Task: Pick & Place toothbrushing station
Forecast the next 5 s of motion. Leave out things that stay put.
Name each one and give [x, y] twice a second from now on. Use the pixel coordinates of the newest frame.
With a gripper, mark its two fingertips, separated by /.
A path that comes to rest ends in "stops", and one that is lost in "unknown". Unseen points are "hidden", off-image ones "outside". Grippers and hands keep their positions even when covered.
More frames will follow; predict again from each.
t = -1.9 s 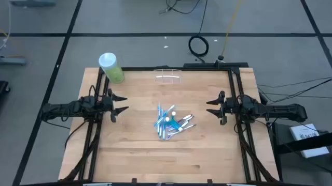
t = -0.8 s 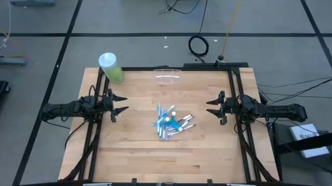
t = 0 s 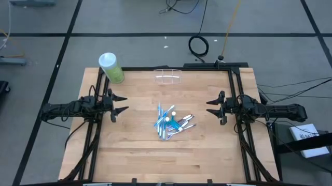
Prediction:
robot's right gripper: [205, 112]/[205, 106] [205, 112]/[205, 106] [205, 112]/[205, 106] [205, 112]/[205, 106] [205, 112]/[205, 106] [205, 112]/[205, 106] [205, 112]/[205, 106] [206, 111]/[205, 105] [207, 108]/[207, 103] [195, 111]/[197, 103] [176, 116]/[178, 106]

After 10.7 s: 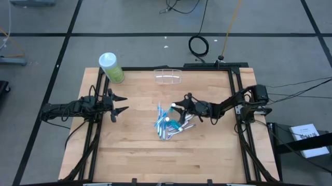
small blue bottle with white cap: [172, 108] [164, 91] [165, 72] [168, 68] [168, 72] [168, 76] [168, 77] stops
robot's right gripper: [171, 106]/[172, 103] [161, 89]/[162, 87] [165, 65]/[167, 63] [165, 68]/[167, 66] [165, 71]/[167, 69] [166, 75]/[168, 73] [166, 75]/[168, 73] [166, 74]/[169, 71] [172, 77]/[174, 74] [189, 102]/[190, 98] [194, 119]/[194, 114]

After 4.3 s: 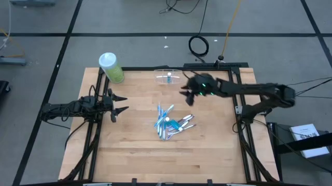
blue tube with white cap: [175, 125] [175, 125] [175, 125] [175, 125] [175, 124] [175, 123] [173, 115] [170, 106] [166, 103] stops
robot's left gripper: [128, 99]/[129, 107] [128, 99]/[129, 107] [128, 99]/[129, 107] [128, 99]/[129, 107] [128, 99]/[129, 107] [128, 99]/[129, 107] [128, 98]/[129, 106] [125, 90]/[128, 97] [138, 90]/[141, 97] [155, 93]/[157, 100] [155, 94]/[158, 101]
robot's right gripper: [180, 92]/[182, 88] [196, 112]/[196, 108] [185, 125]/[186, 119] [178, 132]/[180, 127] [179, 129]/[181, 125] [179, 127]/[180, 124] [178, 120]/[179, 118] [177, 107]/[177, 104] [172, 105]/[172, 102] stops

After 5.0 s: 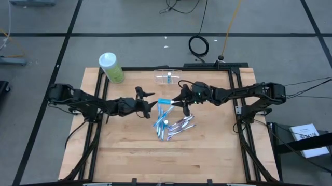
blue tube with white cap: [165, 102] [165, 101] [165, 101] [165, 101] [165, 98] [160, 95] stops
robot's left gripper: [155, 94]/[158, 101] [158, 95]/[160, 103] [166, 95]/[167, 102] [166, 98]/[166, 100] [165, 95]/[166, 98] [162, 92]/[163, 95] [160, 92]/[160, 95] [161, 93]/[161, 95] [161, 93]/[161, 96] [161, 93]/[161, 96] [161, 93]/[162, 99]
robot's right gripper: [172, 103]/[172, 100] [172, 102]/[172, 99] [172, 102]/[172, 100] [172, 102]/[172, 100] [170, 101]/[171, 96] [175, 90]/[178, 83] [168, 94]/[169, 87] [162, 96]/[162, 88] [162, 94]/[162, 89] stops

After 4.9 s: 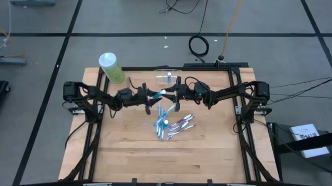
blue tube with white cap: [159, 95] [159, 85] [168, 69] [169, 64] [167, 68] [167, 72] stops
robot's left gripper: [161, 94]/[162, 99] [160, 95]/[163, 104] [157, 94]/[160, 102] [156, 93]/[160, 101] [156, 93]/[160, 101] [156, 93]/[160, 101] [156, 93]/[160, 101] [156, 93]/[160, 101] [156, 93]/[160, 101] [156, 93]/[160, 101] [159, 102]/[161, 111]
robot's right gripper: [162, 93]/[162, 90] [162, 83]/[162, 80] [169, 64]/[170, 62] [169, 60]/[170, 58] [166, 66]/[167, 64] [165, 71]/[167, 68] [167, 70]/[168, 68] [168, 71]/[169, 68] [168, 71]/[169, 68] [169, 66]/[171, 62] [178, 80]/[179, 77]

